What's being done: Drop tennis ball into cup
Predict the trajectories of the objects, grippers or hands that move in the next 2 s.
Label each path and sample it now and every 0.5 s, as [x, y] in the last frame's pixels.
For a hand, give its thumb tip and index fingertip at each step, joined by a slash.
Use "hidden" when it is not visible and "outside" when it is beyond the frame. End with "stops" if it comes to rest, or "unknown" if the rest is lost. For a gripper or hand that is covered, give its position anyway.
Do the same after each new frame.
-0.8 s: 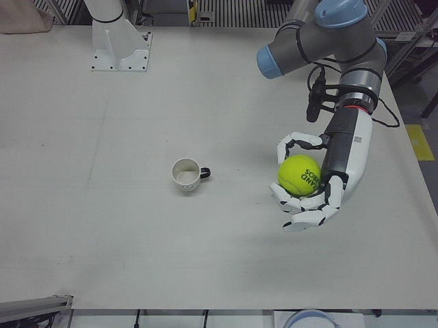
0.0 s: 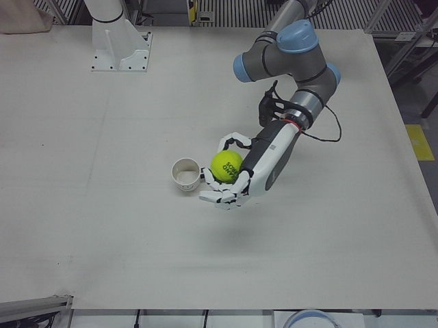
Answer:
yellow tennis ball: [227, 166] [184, 160] [180, 165] [184, 171] [188, 178]
white five-fingered robot hand: [220, 154]/[205, 169] [182, 149]/[169, 162] [182, 150]/[169, 168] [190, 153]/[176, 178] [198, 155]/[184, 187]

